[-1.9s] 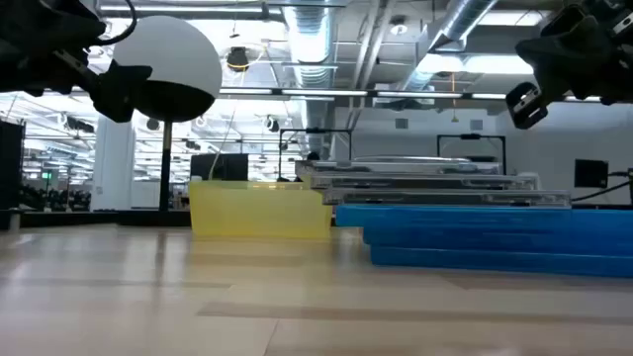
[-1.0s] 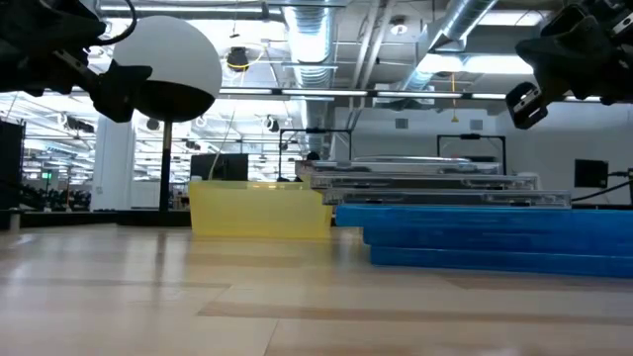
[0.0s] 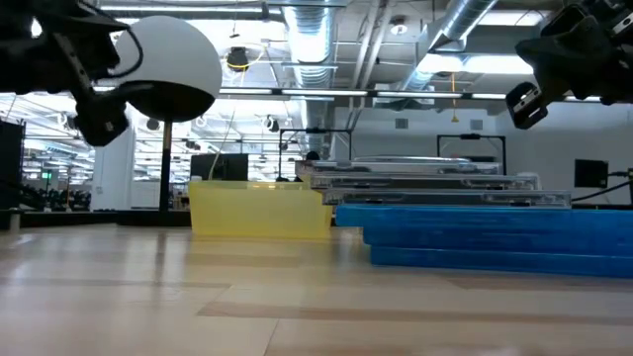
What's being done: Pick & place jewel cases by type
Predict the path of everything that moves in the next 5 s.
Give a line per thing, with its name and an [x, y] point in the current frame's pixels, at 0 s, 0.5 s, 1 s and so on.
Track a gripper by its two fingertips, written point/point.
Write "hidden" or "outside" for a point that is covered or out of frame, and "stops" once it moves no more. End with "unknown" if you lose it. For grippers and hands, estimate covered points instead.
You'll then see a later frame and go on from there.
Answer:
robot's left gripper: [153, 91]/[133, 35] [165, 84]/[155, 31] [194, 44]/outside [243, 71]/[256, 36] [240, 135]/[263, 103] [235, 155]/[265, 116] [189, 165]/[211, 119] [244, 176]/[263, 127] [284, 191]/[303, 140] [286, 197]/[305, 147] [295, 205]/[315, 158]
robot's right gripper: [517, 52]/[517, 52] [517, 52]/[517, 52] [490, 58]/[490, 58] [497, 54]/[497, 54] [512, 82]/[512, 82] [525, 135]/[525, 135] [515, 143]/[515, 143] [486, 161]/[486, 161] [480, 170]/[480, 170] [477, 169]/[477, 169] [468, 172]/[468, 172]

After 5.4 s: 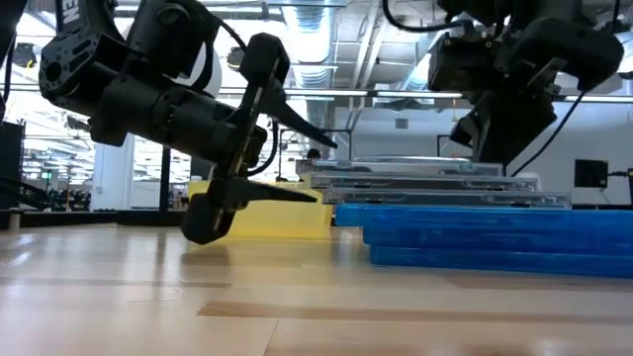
clear jewel case with black tray: [399, 168] [380, 166] [374, 165] [358, 164] [358, 164] [360, 161] [343, 158] [350, 159] [354, 162] stops
clear jewel case with black tray: [421, 182] [405, 181] [407, 181] [409, 181] [409, 181] [413, 179] [395, 176] [404, 177] [412, 179] stops
clear jewel case with black tray: [444, 198] [428, 197] [432, 197] stops
robot's left gripper: [316, 197]/[334, 148] [318, 195]/[335, 146] [317, 195]/[335, 145] [317, 195]/[335, 145] [312, 199]/[332, 147] [316, 189]/[327, 159] [297, 181]/[304, 160] [316, 180]/[323, 159] [314, 188]/[324, 161] [308, 200]/[325, 155] [293, 198]/[309, 152]
robot's right gripper: [481, 187]/[481, 188] [465, 181]/[465, 181] [431, 166]/[431, 166] [423, 161]/[423, 161] [460, 156]/[460, 156] [461, 157]/[461, 157] [469, 159]/[469, 159] [456, 151]/[456, 151] [472, 165]/[472, 165] [465, 162]/[465, 162] [466, 162]/[466, 162]

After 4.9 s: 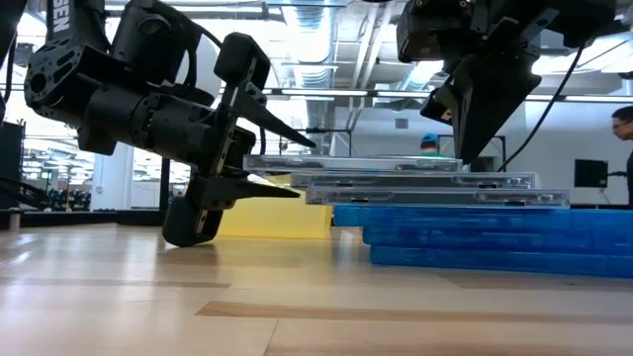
clear jewel case with black tray: [352, 164] [352, 164] [362, 162] [374, 162] [377, 162] [370, 154] [374, 103] [349, 46] [321, 17] [300, 14] [288, 20]
robot's left gripper: [293, 198]/[309, 152] [287, 199]/[303, 152] [284, 178]/[291, 151] [291, 176]/[295, 162] [292, 171]/[295, 160] [294, 151]/[296, 144] [302, 102]/[302, 95] [289, 32]/[288, 25] [272, 1]/outside outside outside
robot's right gripper: [466, 162]/[466, 162] [467, 163]/[467, 163] [467, 163]/[467, 163] [464, 162]/[464, 162] [464, 162]/[464, 162] [480, 147]/[480, 147] [465, 67]/[465, 67] [490, 38]/[490, 38] [495, 51]/[495, 51] [483, 55]/[483, 55] [435, 21]/[435, 21]

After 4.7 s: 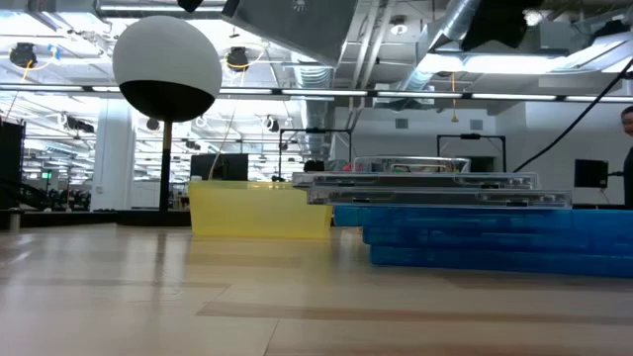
clear jewel case with black tray: [295, 14] [284, 24] [285, 17] hidden [312, 2] [316, 55] [335, 80] [354, 98] [365, 133] [378, 146] [385, 149]
robot's left gripper: outside [243, 2]/outside outside outside outside [282, 35]/[284, 31] [313, 59]/[314, 57] [334, 78]/[335, 77] [348, 118]/[349, 117] [360, 115]/[361, 115] [369, 112]/[369, 111]
robot's right gripper: [461, 50]/[461, 50] outside [428, 1]/[428, 1] outside outside [432, 3]/[432, 3] [433, 18]/[433, 18] [447, 35]/[447, 35] [452, 39]/[452, 39] [449, 47]/[449, 47] [452, 66]/[452, 66]

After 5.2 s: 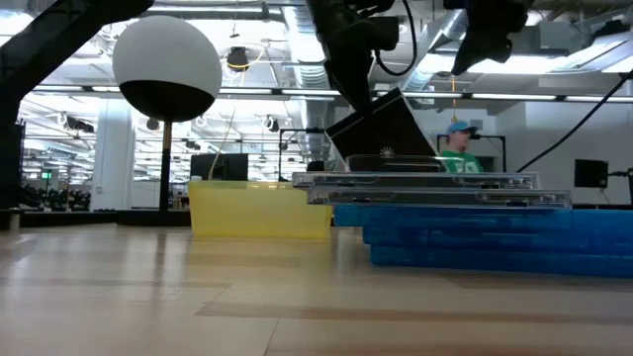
clear jewel case with black tray: [387, 151] [374, 164] [351, 169] [346, 167] [346, 173] [346, 178] [346, 179] [346, 177] [346, 174] [345, 172] [351, 200]
yellow plastic bin: [260, 210] [256, 209] [239, 209] [238, 209] [237, 209] stops
clear plastic bin: [405, 192] [387, 192] [361, 192] [359, 192] [358, 192] [357, 192] [357, 192] [355, 192] [352, 191] stops
robot's left gripper: [368, 117]/[368, 117] [362, 134]/[362, 134] [337, 131]/[337, 130] [339, 126]/[339, 125] [344, 123]/[344, 123] [342, 146]/[342, 145] [342, 146]/[342, 145] [340, 129]/[340, 128] [343, 124]/[342, 122] [345, 121]/[344, 119] [346, 116]/[345, 109]
robot's right gripper: [454, 75]/[454, 75] [481, 93]/[481, 93] [481, 93]/[481, 93] [476, 91]/[476, 91] stops

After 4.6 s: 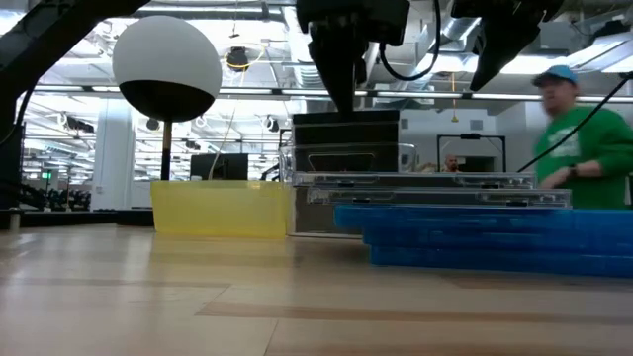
clear jewel case with black tray: [345, 171] [352, 208] [356, 229] stops
robot's left gripper: [345, 119]/[345, 115] [344, 117]/[343, 109] [341, 119]/[340, 112] [352, 72]/[354, 63] [391, 70]/[396, 57] [429, 75]/[437, 59] [378, 73]/[387, 54] [286, 109]/[296, 87] [267, 146]/[277, 121] [259, 151]/[269, 125] [263, 154]/[274, 129]
robot's right gripper: [473, 91]/[473, 91] [473, 91]/[473, 91] [473, 91]/[473, 91] [490, 76]/[490, 76] [519, 85]/[519, 85] [525, 84]/[525, 84] [531, 82]/[531, 82] [530, 79]/[530, 79] [543, 93]/[543, 93] [510, 108]/[510, 108] [512, 138]/[512, 138]

